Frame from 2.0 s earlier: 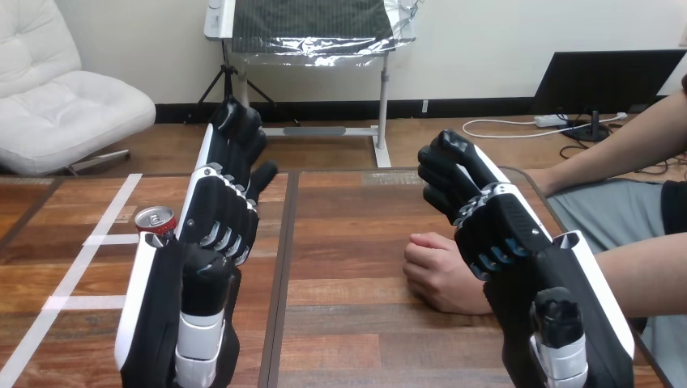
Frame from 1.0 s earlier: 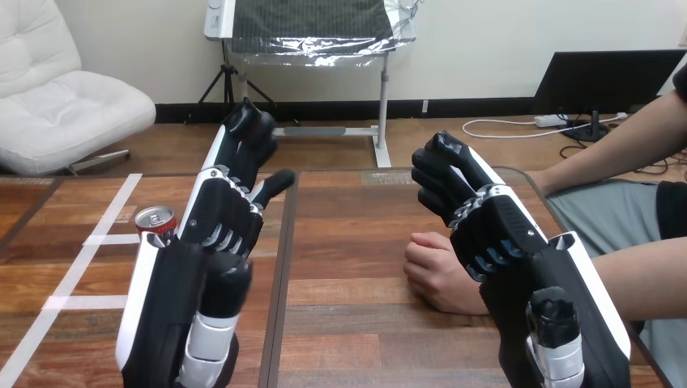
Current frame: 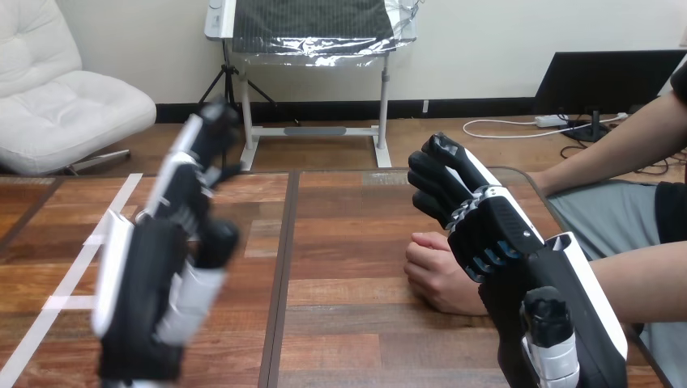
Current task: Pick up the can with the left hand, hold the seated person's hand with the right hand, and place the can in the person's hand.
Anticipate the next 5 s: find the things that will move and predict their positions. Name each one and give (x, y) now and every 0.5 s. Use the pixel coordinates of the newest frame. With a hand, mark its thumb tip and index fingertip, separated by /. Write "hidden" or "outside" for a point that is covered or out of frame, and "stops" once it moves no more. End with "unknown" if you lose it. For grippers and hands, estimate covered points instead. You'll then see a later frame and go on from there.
left robot hand: (223, 227)/(218, 105) (179, 189)/(153, 70) (172, 161)/(131, 60) (180, 145)/(128, 67) (183, 136)/(123, 78) (180, 140)/(120, 98) (180, 145)/(121, 112) (180, 146)/(121, 120) (183, 151)/(123, 132) (182, 164)/(119, 151) (182, 181)/(117, 169)
right robot hand: (546, 299)/(436, 139) (546, 299)/(436, 139) (546, 299)/(437, 138) (552, 300)/(442, 137) (557, 301)/(446, 136) (561, 300)/(449, 136) (563, 299)/(451, 137) (565, 299)/(452, 138) (568, 305)/(449, 139) (575, 306)/(453, 139) (581, 305)/(457, 139)

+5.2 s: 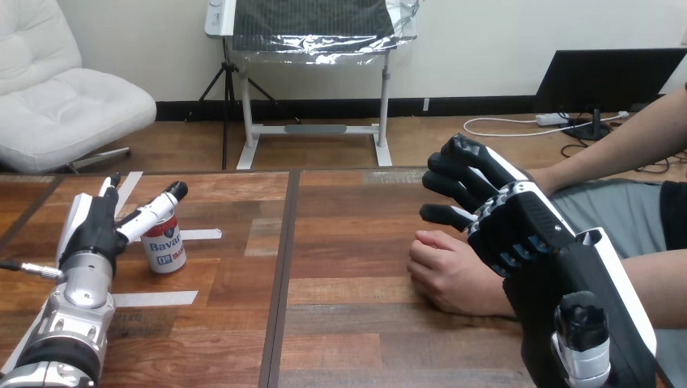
red and white drink can: (161, 239) (161, 239) (161, 239) (161, 239) (161, 239) (161, 239) (164, 239) (168, 238) (169, 239) (172, 239) (178, 242)
left robot hand: (182, 188)/(117, 175) (187, 193)/(121, 181) (190, 197)/(124, 183) (195, 207)/(129, 189) (201, 218)/(135, 197) (205, 227)/(140, 204) (207, 235)/(145, 208) (207, 239)/(150, 209) (203, 241)/(154, 208) (200, 243)/(157, 208) (199, 239)/(161, 208)
right robot hand: (583, 305)/(457, 139) (583, 308)/(451, 141) (582, 310)/(447, 143) (584, 312)/(445, 144) (586, 315)/(443, 145) (591, 317)/(443, 145) (598, 317)/(446, 142) stops
human hand on the right: (511, 173)/(505, 182) (513, 165)/(509, 176) (513, 161)/(514, 172) (520, 157)/(520, 170) (528, 153)/(527, 167) (531, 152)/(530, 167) (523, 156)/(523, 169) (517, 160)/(516, 172) (517, 166)/(514, 178) (517, 172)/(512, 183) (515, 173)/(509, 184)

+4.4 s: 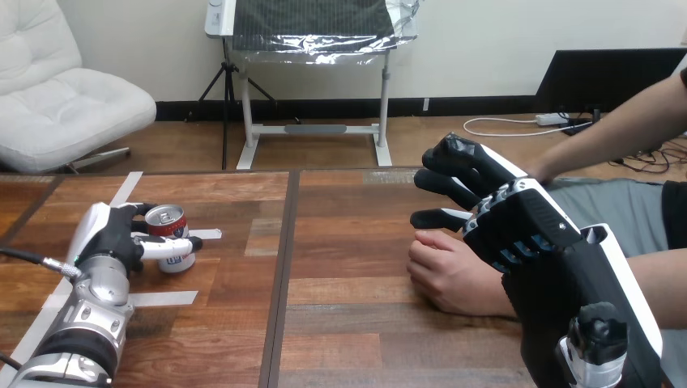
red and white drink can: (171, 239) (177, 241) (184, 243) stops
left robot hand: (200, 243)/(157, 208) (199, 240)/(160, 208) (199, 237)/(163, 208) (199, 236)/(166, 208) (201, 237)/(169, 211) (202, 242)/(169, 213) (204, 248)/(169, 214) (207, 248)/(168, 214) (213, 245)/(166, 214) stops

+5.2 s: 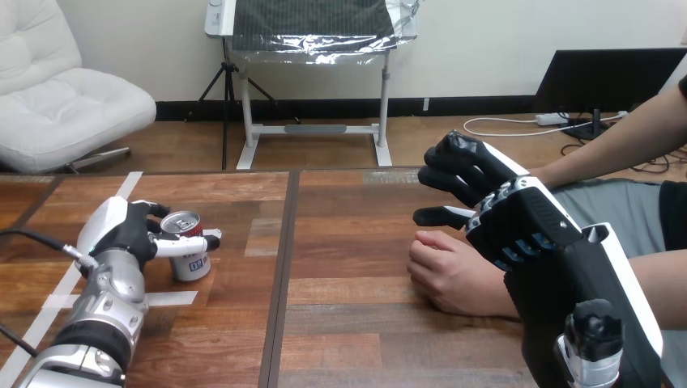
red and white drink can: (187, 245) (187, 245) (187, 245) (187, 245) (187, 245) (188, 248) (194, 252) (200, 253) (201, 251) (202, 250) (206, 247)
left robot hand: (218, 242)/(171, 212) (220, 240)/(176, 210) (220, 243)/(178, 211) (220, 246)/(179, 212) (220, 249)/(181, 214) (220, 251)/(186, 215) (223, 250)/(196, 217) (229, 247)/(201, 218) (230, 244)/(202, 216) (231, 244)/(204, 216) (237, 242)/(207, 214)
right robot hand: (597, 315)/(451, 136) (596, 315)/(448, 136) (595, 315)/(447, 136) (595, 315)/(447, 136) (595, 315)/(447, 136) (597, 314)/(451, 135) (599, 314)/(453, 135) (603, 316)/(456, 137) (608, 317)/(457, 133) (610, 317)/(459, 131) (579, 310)/(450, 135)

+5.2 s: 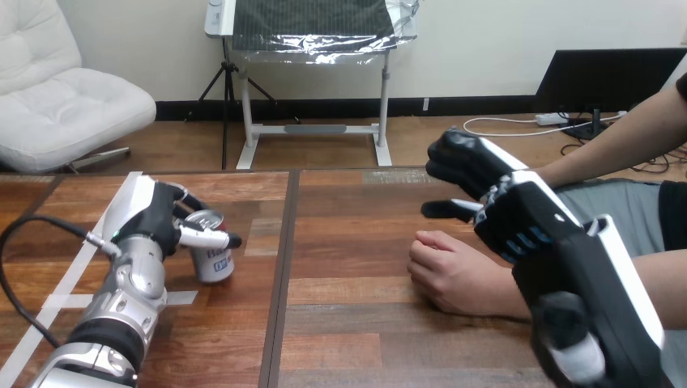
red and white drink can: (209, 245) (220, 218) (235, 198) (249, 197) (256, 196) (259, 188) (261, 180) (261, 167) (261, 162) (260, 159) (256, 157)
left robot hand: (240, 241)/(209, 212) (251, 215)/(219, 182) (266, 198)/(237, 160) (280, 199)/(254, 158) (288, 199)/(262, 156) (291, 192)/(265, 145) (294, 184)/(269, 135) (295, 173)/(272, 124) (296, 168)/(273, 120) (293, 166)/(270, 118) (289, 163)/(267, 115)
right robot hand: (557, 305)/(443, 137) (494, 279)/(432, 144) (472, 269)/(437, 151) (456, 271)/(439, 166) (458, 273)/(448, 175) (469, 272)/(464, 177) (480, 270)/(479, 177) (491, 268)/(490, 174) (496, 286)/(492, 195) (498, 314)/(488, 229) (502, 321)/(488, 238)

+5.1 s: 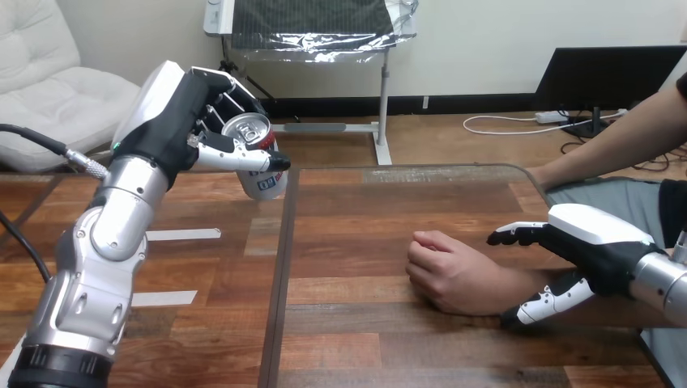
right robot hand: (502, 322)/(488, 239) (510, 328)/(491, 243) (522, 335)/(493, 248) (533, 341)/(496, 253) (541, 344)/(502, 260) (544, 345)/(507, 266) (544, 344)/(509, 268) (540, 340)/(515, 270) (534, 335)/(515, 269) (527, 333)/(515, 268) (520, 330)/(514, 267)

